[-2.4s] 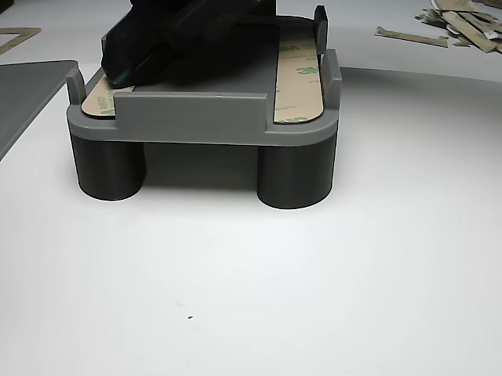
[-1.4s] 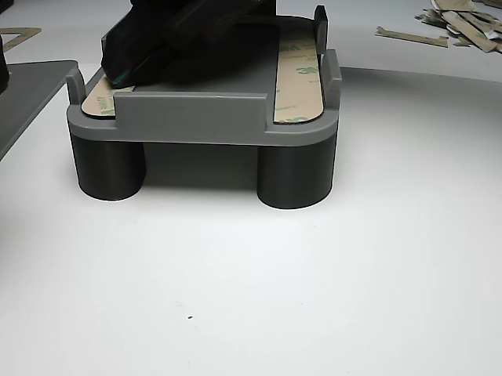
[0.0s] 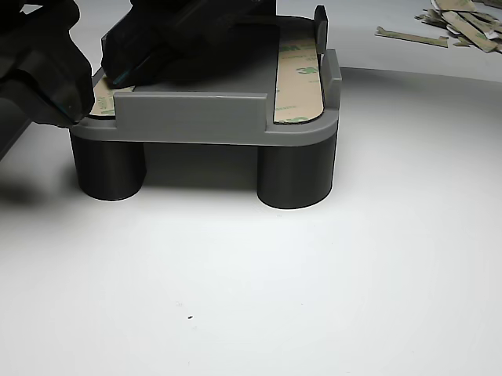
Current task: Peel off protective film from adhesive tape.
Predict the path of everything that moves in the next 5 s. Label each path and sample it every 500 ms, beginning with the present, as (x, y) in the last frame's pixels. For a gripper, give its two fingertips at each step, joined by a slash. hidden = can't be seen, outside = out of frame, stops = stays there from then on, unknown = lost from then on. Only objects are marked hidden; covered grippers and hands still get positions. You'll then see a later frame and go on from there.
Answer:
left gripper: (74, 125)/(79, 121) (77, 132)/(82, 128) (79, 138)/(84, 134) (80, 138)/(85, 134) (82, 137)/(86, 133) (82, 138)/(87, 134) (81, 140)/(86, 136) (80, 142)/(84, 138) (80, 141)/(85, 137) (82, 139)/(86, 135) (83, 137)/(88, 133)

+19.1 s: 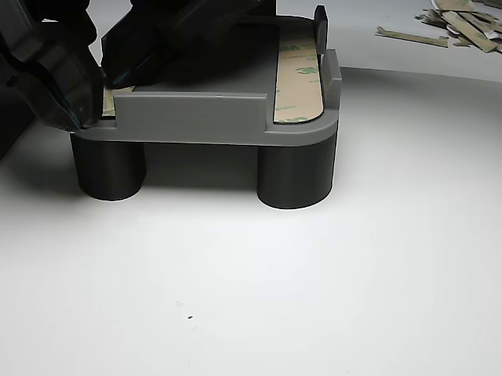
left gripper: (81, 130)/(85, 126) (81, 129)/(86, 126) (81, 129)/(86, 125) (81, 128)/(86, 124) (80, 127)/(85, 123) (79, 126)/(83, 122) (80, 125)/(85, 122) (81, 126)/(85, 122) (80, 126)/(85, 123) (78, 126)/(83, 122) (67, 121)/(72, 117)

